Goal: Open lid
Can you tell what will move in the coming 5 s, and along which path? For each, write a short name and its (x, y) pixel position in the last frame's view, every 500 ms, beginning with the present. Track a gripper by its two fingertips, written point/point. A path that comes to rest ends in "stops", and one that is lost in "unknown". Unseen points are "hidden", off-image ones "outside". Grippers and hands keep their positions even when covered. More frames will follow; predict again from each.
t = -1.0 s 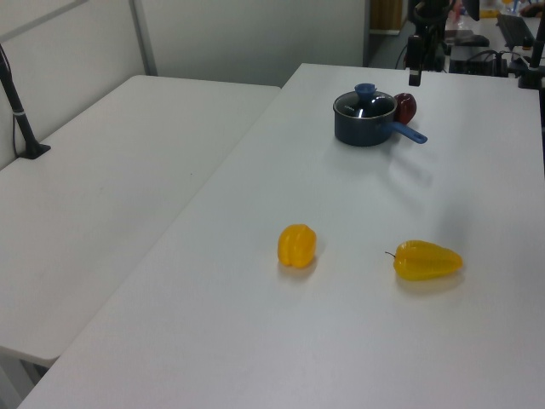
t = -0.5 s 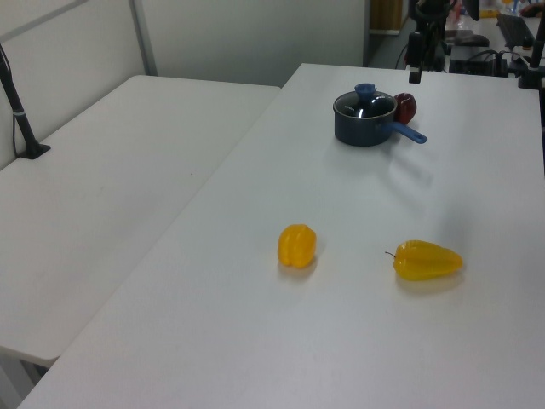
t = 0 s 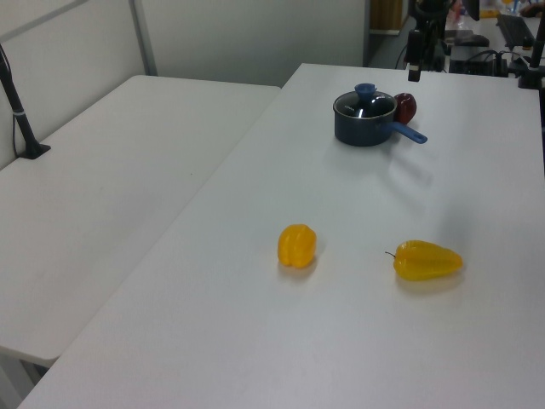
glass lid with blue knob: (365, 103) (365, 103) (365, 103) (365, 103) (365, 103) (365, 103) (365, 103) (364, 103) (359, 95) (358, 140) (359, 192)
gripper: (427, 64)/(414, 81) (427, 59)/(414, 76) (417, 42)/(398, 55) (394, 51)/(369, 59) (385, 71)/(359, 79) (386, 79)/(360, 88) (377, 88)/(354, 96) (373, 90)/(356, 96) (368, 81)/(351, 88) (364, 122)/(348, 131) (364, 173)/(350, 186)

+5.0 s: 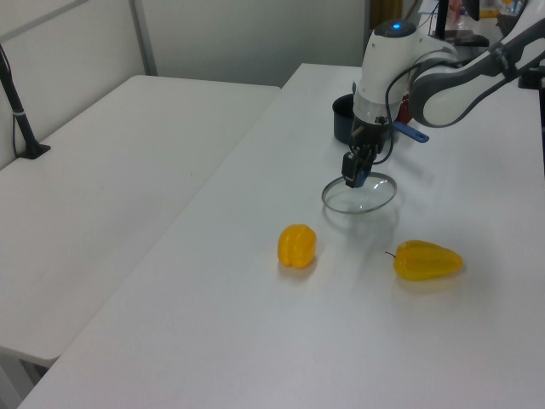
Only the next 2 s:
glass lid with blue knob: (359, 192) (342, 198) (331, 200) stops
gripper: (365, 173)/(351, 186) (350, 182)/(336, 195) (340, 176)/(322, 191) (376, 138)/(362, 162) (427, 87)/(420, 106)

